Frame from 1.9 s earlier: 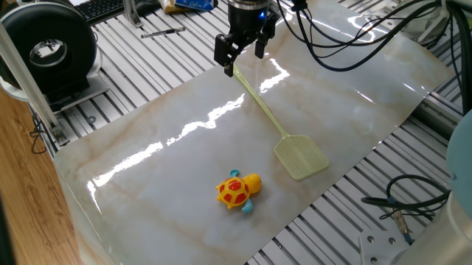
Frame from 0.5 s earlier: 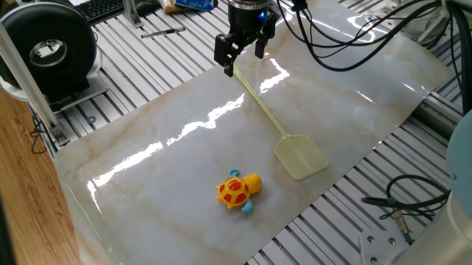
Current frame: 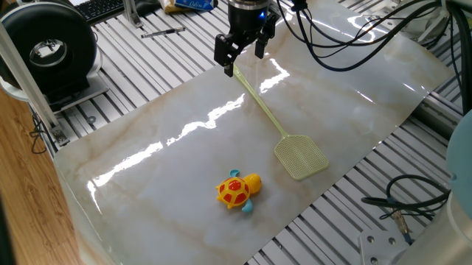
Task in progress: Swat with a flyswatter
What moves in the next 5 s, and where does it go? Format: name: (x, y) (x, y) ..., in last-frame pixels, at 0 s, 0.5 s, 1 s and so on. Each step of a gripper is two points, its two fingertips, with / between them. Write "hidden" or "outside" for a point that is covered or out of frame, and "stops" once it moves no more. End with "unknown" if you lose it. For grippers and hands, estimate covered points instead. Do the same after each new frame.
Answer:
gripper: (229, 73)/(257, 58) (229, 73)/(257, 58) (231, 59)/(231, 59) (221, 49)/(222, 49) (220, 48)/(221, 47) (219, 50)/(224, 48) (225, 55)/(231, 52) (231, 61)/(240, 57) (227, 72)/(239, 65) (223, 78)/(236, 70) (226, 80)/(239, 73)

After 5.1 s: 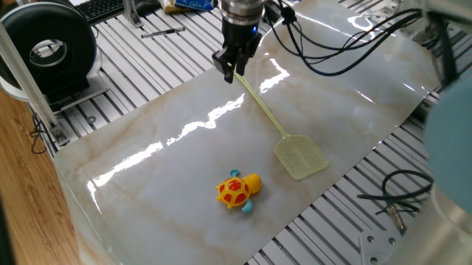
light green flyswatter: (280, 129) (280, 129) (280, 129) (280, 129) (280, 129) (280, 129) (281, 129) (287, 124) (284, 117) (277, 110) (266, 106)
gripper: (227, 81)/(239, 73) (234, 85)/(245, 79) (244, 86)/(254, 81) (245, 87)/(255, 82) (247, 89)/(258, 85) (249, 92)/(260, 87) (250, 94)/(259, 90) (254, 90)/(254, 90) (249, 83)/(249, 83) (242, 80)/(242, 80) (230, 75)/(230, 75)

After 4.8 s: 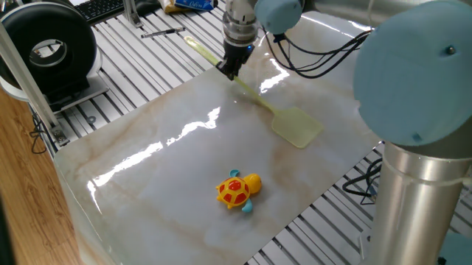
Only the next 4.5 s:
light green flyswatter: (268, 105) (264, 108) (260, 112) (260, 116) (264, 118) (270, 120) (277, 123) (279, 125) stops
gripper: (232, 76)/(233, 76) (231, 72)/(231, 72) (225, 76)/(226, 76) (225, 80)/(225, 80) (234, 77)/(234, 77) (256, 77)/(256, 77) (260, 79)/(260, 79) (250, 82)/(272, 76) (251, 74)/(253, 73) (239, 74)/(239, 74)

